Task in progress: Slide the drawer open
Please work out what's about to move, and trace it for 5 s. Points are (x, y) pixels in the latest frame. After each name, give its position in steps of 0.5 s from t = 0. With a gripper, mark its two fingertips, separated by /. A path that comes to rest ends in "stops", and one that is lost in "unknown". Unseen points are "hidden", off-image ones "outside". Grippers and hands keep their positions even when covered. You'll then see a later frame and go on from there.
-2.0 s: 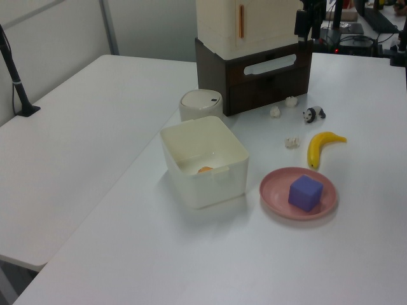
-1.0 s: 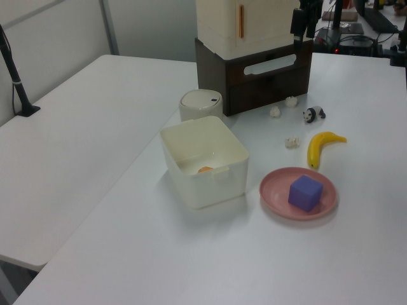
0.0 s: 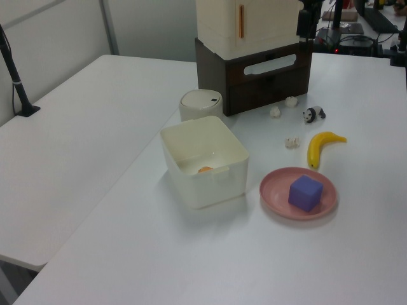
dark wooden drawer with white handle: (270, 64) (270, 64) (270, 64) (270, 64) (270, 64) (270, 64) (270, 64) (270, 65) (272, 67) (273, 70) (274, 72)
gripper: (311, 37)/(303, 49) (313, 34)/(307, 45) (312, 30)/(318, 41) (289, 39)/(299, 53) (277, 52)/(288, 68) (273, 60)/(282, 77) (274, 66)/(283, 82) (273, 72)/(282, 89) (277, 75)/(286, 91) (279, 78)/(289, 94) (280, 81)/(290, 96)

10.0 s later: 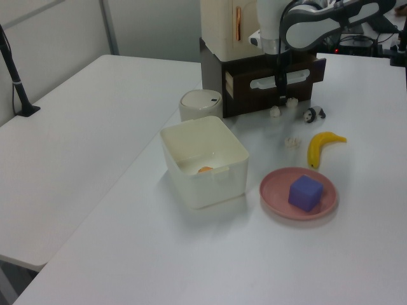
gripper: (282, 84)/(284, 100) (282, 85)/(282, 102) (282, 86)/(281, 103) (282, 88)/(282, 105) (283, 89)/(283, 106) (285, 91)/(286, 108) (285, 91)/(286, 108) (282, 76)/(279, 91) (282, 67)/(276, 81) (292, 47)/(279, 57) (308, 31)/(293, 40)

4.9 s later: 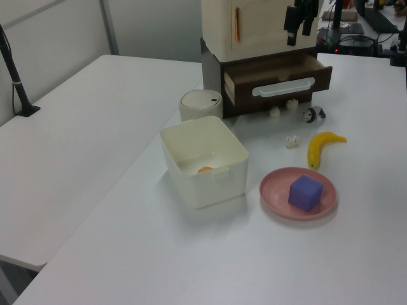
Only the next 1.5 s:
gripper: (305, 35)/(291, 44) (319, 19)/(303, 26) (321, 11)/(306, 18) (317, 15)/(302, 22)

